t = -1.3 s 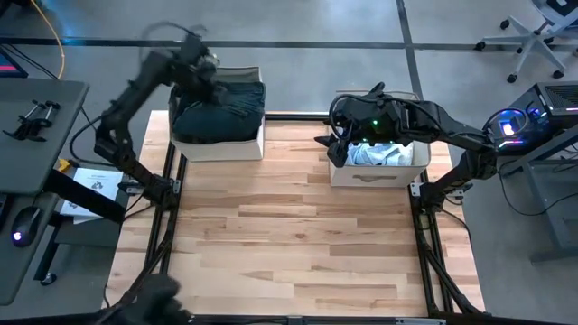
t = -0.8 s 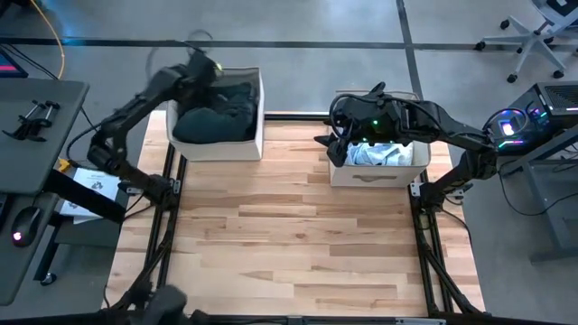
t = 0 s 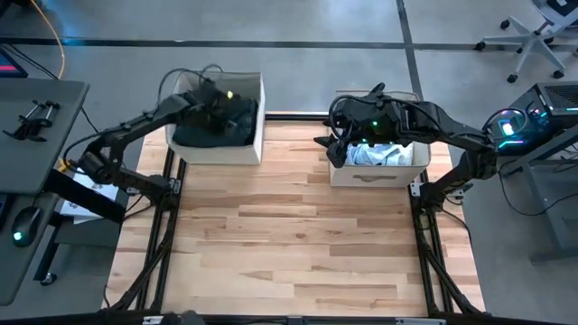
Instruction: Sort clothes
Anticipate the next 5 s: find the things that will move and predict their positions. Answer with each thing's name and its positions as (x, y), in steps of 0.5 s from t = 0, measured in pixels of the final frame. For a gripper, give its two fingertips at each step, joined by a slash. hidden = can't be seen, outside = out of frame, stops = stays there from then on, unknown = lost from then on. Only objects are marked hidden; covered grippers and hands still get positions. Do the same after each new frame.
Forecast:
beige fabric bin: (216, 118) (217, 143) (217, 137) stops
dark teal trousers: (215, 121) (218, 145) (218, 136) stops
robot's left gripper: (227, 133)/(227, 133) (229, 159)/(229, 159) (228, 139)/(228, 139) (222, 128)/(222, 128) (216, 131)/(216, 131) (216, 130)/(216, 130) (216, 130)/(216, 130) (216, 130)/(216, 130) (215, 128)/(215, 128) (215, 127)/(215, 127) (212, 125)/(212, 125)
robot's right gripper: (315, 139)/(323, 125) (315, 140)/(323, 126) (315, 140)/(323, 126) (338, 158)/(345, 144) (373, 172)/(374, 164) (389, 177)/(388, 175) (401, 190)/(401, 190) (381, 190)/(381, 190) (363, 191)/(363, 191) stops

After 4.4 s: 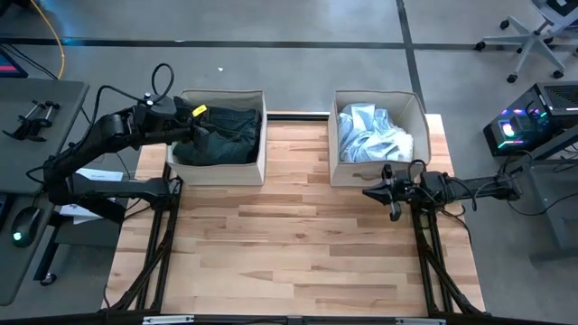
robot's left gripper: (215, 127)/(215, 127) (218, 122)/(218, 122) (211, 151)/(211, 151) (219, 183)/(219, 183) (231, 206)/(231, 206) (229, 196)/(229, 196) stops

